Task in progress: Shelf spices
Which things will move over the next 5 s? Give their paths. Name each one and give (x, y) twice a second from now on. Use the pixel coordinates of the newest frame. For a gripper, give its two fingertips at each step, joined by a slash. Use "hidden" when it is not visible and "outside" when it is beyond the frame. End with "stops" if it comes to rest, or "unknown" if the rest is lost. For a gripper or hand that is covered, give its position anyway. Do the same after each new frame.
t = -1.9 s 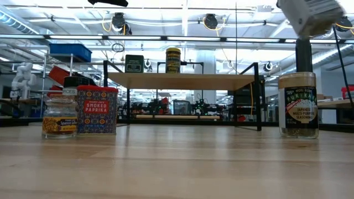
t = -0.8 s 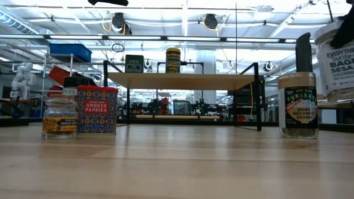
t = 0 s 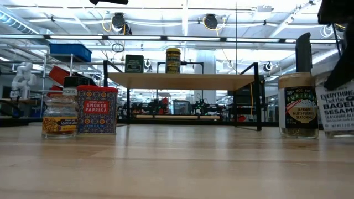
white-lidded bagel seasoning jar: (335, 99) (327, 105) (317, 105) (318, 105) (320, 106) stops
furikake jar with black label: (298, 105) (294, 106) (286, 106) stops
robot's left gripper: (129, 2)/outside (129, 2)/outside (128, 3)/outside (127, 4)/outside (127, 4)/outside (127, 4)/outside (127, 3)/outside (128, 3)/outside (130, 1)/outside outside (151, 2)/outside
robot's right gripper: (327, 88)/(328, 90) (316, 93)/(321, 94) (308, 94)/(312, 94) (309, 95)/(312, 93) (311, 96)/(314, 94) (315, 98)/(318, 95) (315, 98)/(318, 95) (311, 81)/(318, 80) (305, 49)/(313, 51) (266, 16)/(277, 21) (239, 0)/(250, 1)

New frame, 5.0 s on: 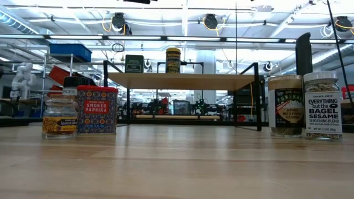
yellow-lidded onion seasoning jar: (173, 62) (173, 62) (173, 62) (173, 62) (173, 62) (173, 62) (173, 62) (174, 62) (174, 62) (175, 61) (177, 43)
robot's left gripper: (151, 2)/outside (160, 15)/(163, 8) (158, 24)/(161, 18) (166, 35)/(169, 30) (165, 42)/(170, 36) (171, 53)/(178, 48) (173, 56)/(179, 49) (174, 55)/(178, 50) (174, 54)/(178, 50) (175, 52)/(179, 47) (175, 31)/(177, 23)
robot's right gripper: (239, 0)/(250, 1) outside (212, 12)/(213, 17) (216, 36)/(216, 43) (226, 41)/(226, 48) (225, 36)/(225, 43) (225, 36)/(225, 43) (224, 35)/(224, 41) (224, 35)/(224, 41) (222, 35)/(223, 42) (206, 38)/(207, 48)

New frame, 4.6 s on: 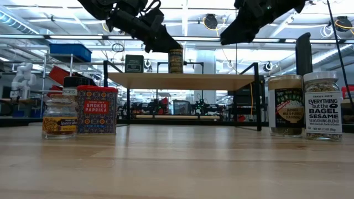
yellow-lidded onion seasoning jar: (176, 60) (177, 38) (178, 16) (180, 18) (182, 20) (184, 21) (186, 19) (186, 19) (193, 18) (221, 10) (249, 2)
robot's left gripper: (175, 50)/(179, 46) (175, 25)/(176, 16) (179, 3)/outside outside (182, 0)/outside (185, 6)/outside (185, 4)/outside (185, 4)/outside (185, 5)/outside outside outside
robot's right gripper: (221, 37)/(221, 44) (205, 38)/(206, 48) (201, 25)/(201, 40) (195, 4)/(193, 23) (181, 7)/(181, 26) (180, 6)/(180, 25) (176, 14)/(176, 27) (176, 16)/(176, 26) (178, 13)/(178, 24) (191, 2)/(190, 14) outside

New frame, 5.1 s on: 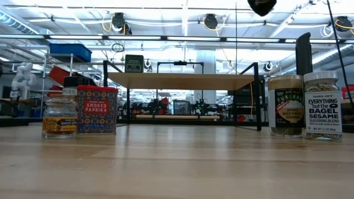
yellow-lidded onion seasoning jar: (255, 0) (240, 18) (226, 32) (226, 31) (225, 30) stops
robot's left gripper: outside outside outside (199, 15)/outside (204, 17)/outside (211, 15)/outside (221, 19)/outside (219, 23)/(221, 5) (220, 17)/outside (219, 17)/(219, 2) (219, 17)/(219, 2)
robot's right gripper: outside (229, 15)/(227, 27) (217, 39)/(216, 48) (215, 37)/(215, 47) (214, 37)/(214, 46) (212, 37)/(212, 46) stops

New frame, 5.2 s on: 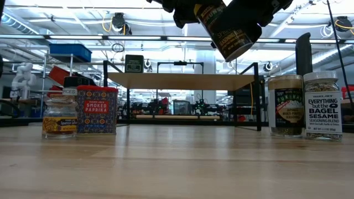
yellow-lidded onion seasoning jar: (223, 28) (220, 29) (219, 20) (228, 3) (235, 22) (249, 68) (250, 85) (249, 94) (250, 97) stops
robot's left gripper: (219, 16)/(219, 1) (218, 17)/(217, 1) (218, 8)/outside outside (233, 16)/(237, 4) (249, 55)/(253, 47) (250, 67)/(254, 62) (251, 78)/(255, 74) (253, 79)/(257, 75) (254, 82)/(258, 79) (254, 82)/(259, 79)
robot's right gripper: (212, 34)/(212, 47) (220, 15)/(215, 39) (262, 7)/(255, 33) (288, 2)/(283, 25) outside/(280, 22) (285, 3)/(282, 24) stops

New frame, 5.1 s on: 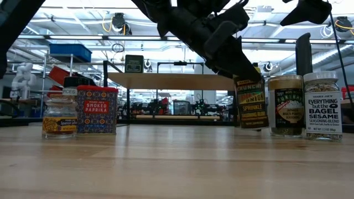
yellow-lidded onion seasoning jar: (251, 99) (253, 99) (254, 106) stops
robot's left gripper: (255, 81)/(259, 78) (257, 78)/(262, 74) (262, 88)/(268, 87) (264, 87)/(271, 85) (268, 81)/(276, 78) (264, 54)/(271, 46) (201, 10)/(204, 3) (148, 22)/(150, 20) (138, 41)/(137, 39) (138, 57)/(136, 53) (136, 61)/(133, 58)
robot's right gripper: (284, 3)/(281, 24) (284, 3)/(281, 24) (284, 2)/(281, 24) (284, 2)/(281, 24) (284, 2)/(281, 24) (284, 2)/(281, 24) outside outside outside outside outside

